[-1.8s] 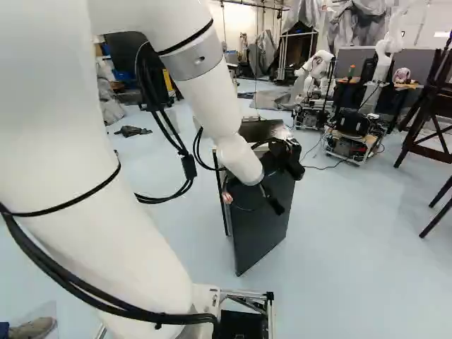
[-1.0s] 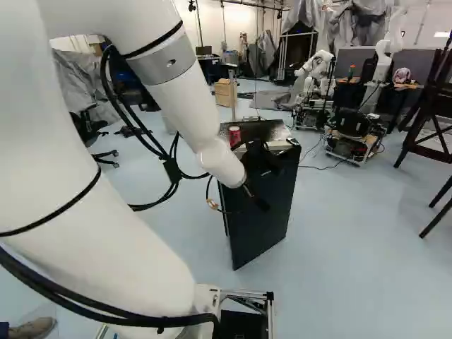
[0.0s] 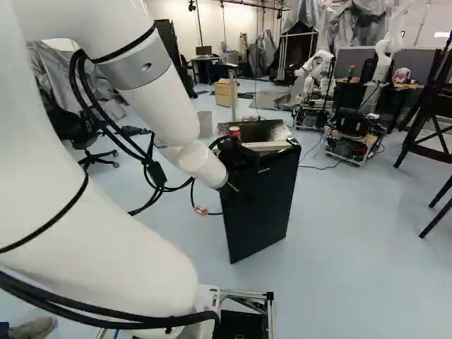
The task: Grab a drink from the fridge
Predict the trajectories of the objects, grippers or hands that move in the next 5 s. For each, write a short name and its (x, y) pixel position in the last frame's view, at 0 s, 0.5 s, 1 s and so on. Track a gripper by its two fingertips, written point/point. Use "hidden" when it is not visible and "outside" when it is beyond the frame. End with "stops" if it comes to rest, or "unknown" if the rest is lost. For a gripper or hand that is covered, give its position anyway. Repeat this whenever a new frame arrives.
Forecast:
black mini fridge door: (259, 204) (258, 203) (258, 202) (257, 201) (257, 199) (257, 197) (256, 196) stops
black robot gripper: (250, 203)/(253, 200) (250, 198)/(253, 196) (250, 194)/(253, 191) (249, 188)/(252, 185) (249, 183)/(252, 180) (247, 179)/(250, 177) (247, 176)/(249, 173) (246, 173)/(248, 170) (245, 170)/(247, 167) (244, 170)/(246, 167) (243, 169)/(244, 165)

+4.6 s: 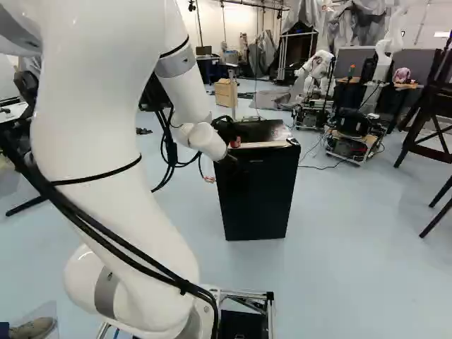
black robot gripper: (244, 170)/(246, 167) (243, 168)/(243, 165) (243, 167)/(241, 162) (242, 164)/(237, 158) (241, 155)/(231, 150) (241, 147)/(224, 142) (243, 141)/(221, 136) (248, 138)/(225, 134) (253, 138)/(229, 133) (254, 137)/(230, 133) (244, 136)/(230, 134)

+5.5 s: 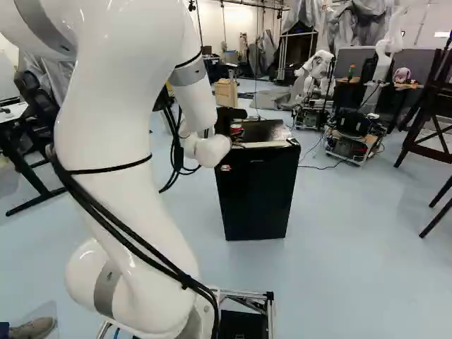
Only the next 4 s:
red soda can: (237, 134) (235, 128) (234, 127) (233, 126) (229, 129) (221, 141) (213, 154) (210, 162) (208, 165)
black robot gripper: (244, 133)/(231, 131) (242, 127)/(230, 125) (241, 125)/(228, 124) (240, 125)/(227, 123) (237, 128)/(223, 126) (230, 139)/(216, 137) (222, 151)/(208, 149) (219, 160)/(204, 157) (218, 163)/(203, 160)

